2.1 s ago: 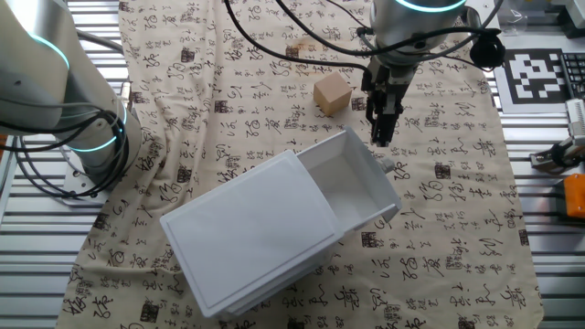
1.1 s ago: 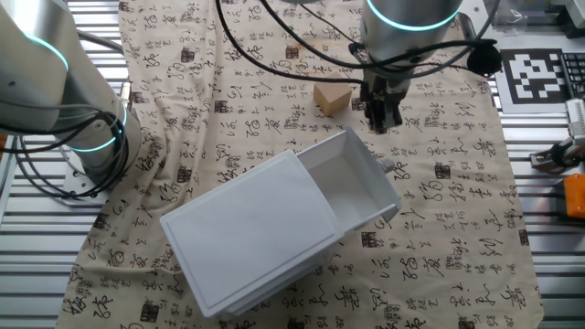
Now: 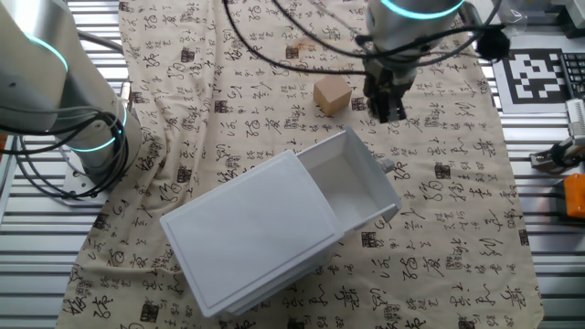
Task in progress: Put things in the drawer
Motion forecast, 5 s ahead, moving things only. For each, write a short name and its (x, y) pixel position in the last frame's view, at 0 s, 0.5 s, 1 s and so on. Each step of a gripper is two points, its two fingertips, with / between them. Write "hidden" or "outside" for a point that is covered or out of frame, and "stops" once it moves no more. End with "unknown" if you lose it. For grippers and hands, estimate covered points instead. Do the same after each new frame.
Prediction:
gripper: (377, 113)/(377, 113) (380, 112)/(380, 112) (382, 112)/(382, 112) (381, 112)/(381, 112) (374, 101)/(375, 103) (346, 66)/(357, 83) (343, 63)/(357, 86) (343, 63)/(358, 86) (344, 63)/(358, 86) (325, 54)/(343, 84) (323, 60)/(340, 89)

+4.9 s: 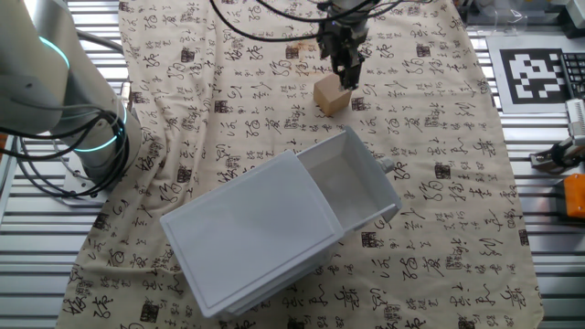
wooden cube: (333, 93) (333, 93) (333, 93) (333, 93) (333, 93) (333, 93) (333, 94) (333, 96) (337, 94) (342, 88) (348, 82)
gripper: (325, 59)/(342, 88) (324, 64)/(342, 92) (325, 64)/(343, 94) (326, 64)/(343, 94) (326, 69)/(344, 98) (328, 74)/(344, 103) (329, 75)/(345, 103) (331, 82)/(343, 102) (340, 77)/(354, 99) (349, 67)/(366, 90) (345, 63)/(365, 86)

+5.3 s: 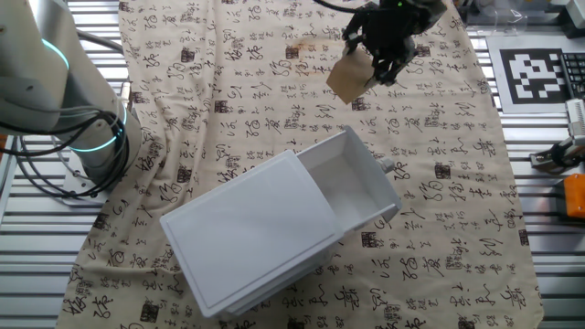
wooden cube: (351, 78) (349, 78) (351, 88) (352, 99) (354, 119) (355, 141) (354, 154) (348, 154) (338, 154) (335, 158) (335, 159)
gripper: (348, 61)/(366, 84) (347, 61)/(363, 85) (350, 61)/(363, 86) (350, 82)/(367, 108) (350, 107)/(371, 133) (347, 127)/(371, 151) (349, 137)/(374, 161) (336, 141)/(362, 164) (328, 143)/(354, 165) (325, 147)/(351, 168) (326, 148)/(352, 169)

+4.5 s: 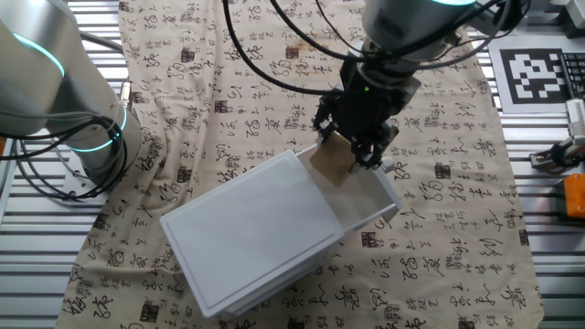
wooden cube: (335, 158) (335, 159) (333, 164) (333, 167) (339, 169) (344, 171) (344, 171) (345, 172) (344, 172) stops
gripper: (325, 147)/(351, 168) (326, 148)/(352, 169) (322, 152)/(349, 172) (322, 158)/(349, 177) (322, 158)/(350, 177) (322, 152)/(350, 173) (342, 126)/(356, 139) (368, 116)/(368, 116) (378, 124)/(378, 124) (380, 137)/(380, 137) (365, 149)/(365, 149)

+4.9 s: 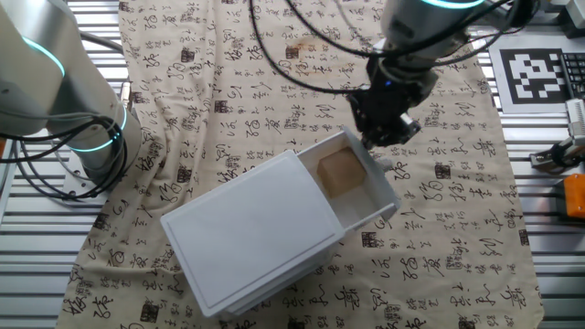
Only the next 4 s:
wooden cube: (342, 173) (329, 178) (317, 184) (305, 189) (299, 192) hidden hidden hidden hidden
white plastic drawer with knob: (320, 196) (307, 203) (293, 209) (281, 215) (273, 219) stops
gripper: (369, 146)/(369, 146) (362, 152)/(362, 152) (344, 159)/(344, 159) (327, 162)/(327, 162) (315, 166)/(315, 166) (312, 167)/(312, 167) (313, 167)/(313, 167) (332, 144)/(332, 144) (344, 99)/(344, 99)

